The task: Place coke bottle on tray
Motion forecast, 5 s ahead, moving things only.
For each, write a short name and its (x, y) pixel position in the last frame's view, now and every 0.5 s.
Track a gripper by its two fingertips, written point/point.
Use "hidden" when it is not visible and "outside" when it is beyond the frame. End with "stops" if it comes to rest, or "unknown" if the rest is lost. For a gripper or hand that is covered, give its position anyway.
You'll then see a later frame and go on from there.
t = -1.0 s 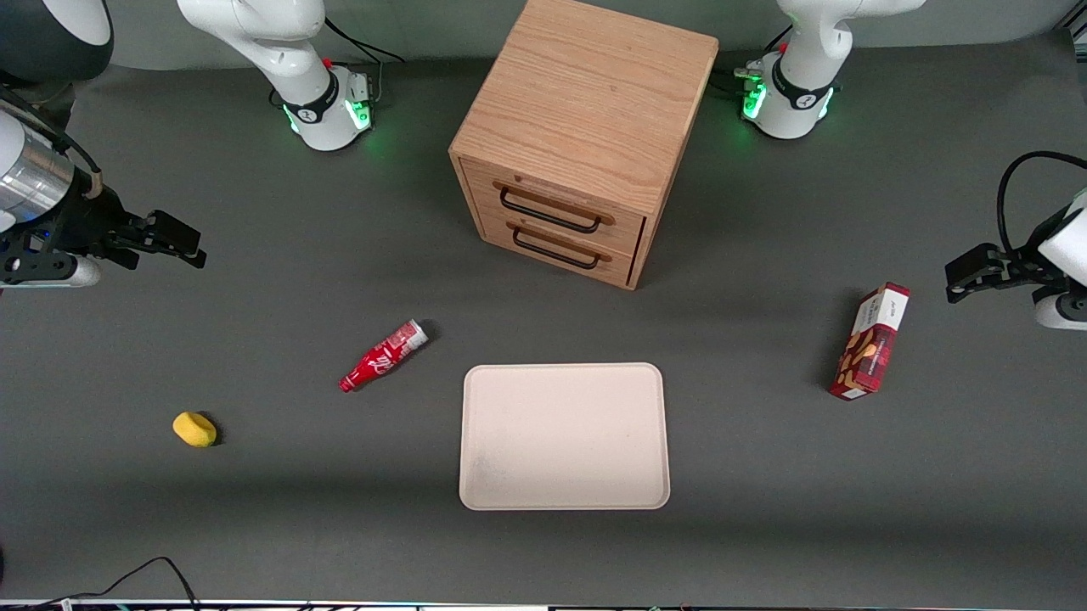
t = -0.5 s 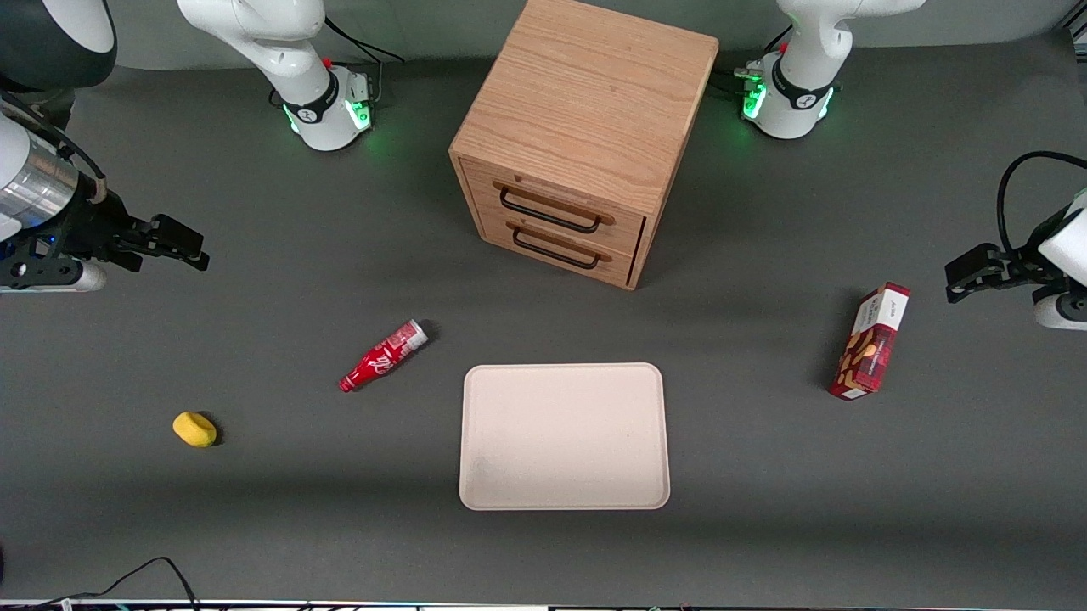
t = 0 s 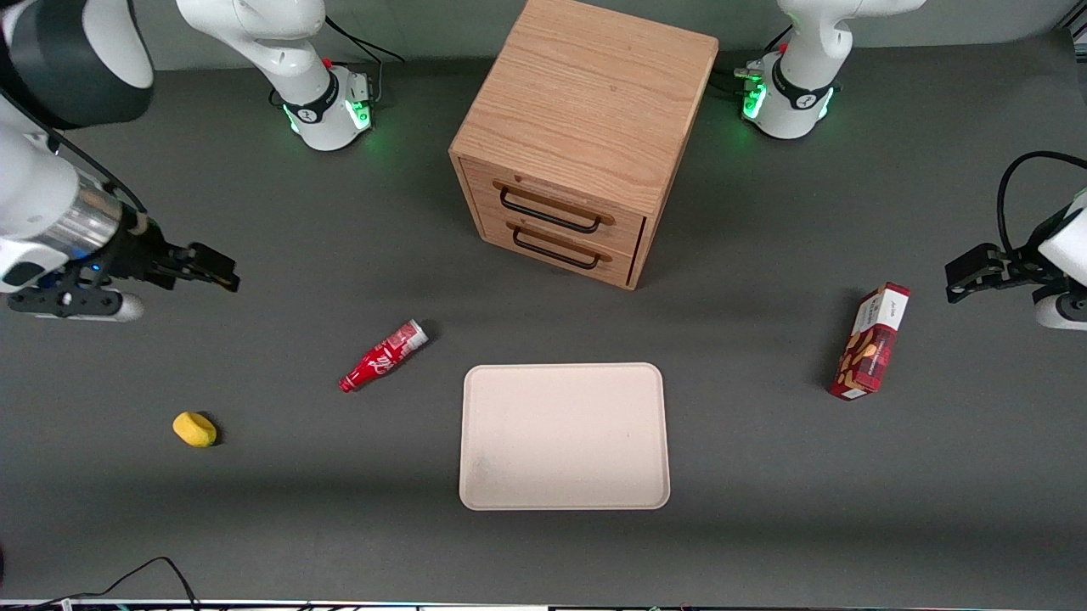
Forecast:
red coke bottle: (386, 355) (386, 355) (386, 355) (386, 355) (386, 355) (374, 373) (358, 398) (404, 425) (465, 430) (483, 428) (485, 431)
gripper: (176, 283)/(234, 285) (300, 312)/(345, 338) (367, 335)/(401, 369) (371, 333)/(400, 366) (381, 336)/(406, 365) (387, 346)/(403, 364) (363, 381)/(382, 400) (394, 414)/(424, 416) (458, 417)/(485, 411) (469, 418)/(495, 413) (464, 422)/(499, 416)

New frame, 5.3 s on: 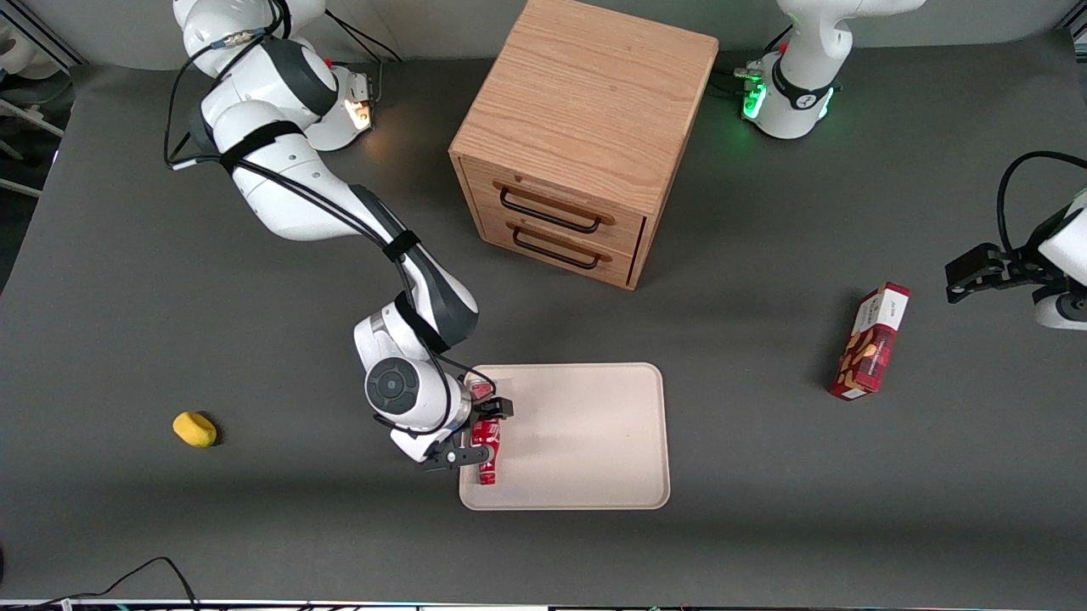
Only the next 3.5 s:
gripper: (459, 422)/(503, 415) (460, 422)/(504, 415) (460, 423)/(504, 417) (463, 427)/(508, 421) (386, 421)/(439, 420) (269, 343)/(325, 348) (185, 274)/(242, 279) (137, 249)/(199, 248)

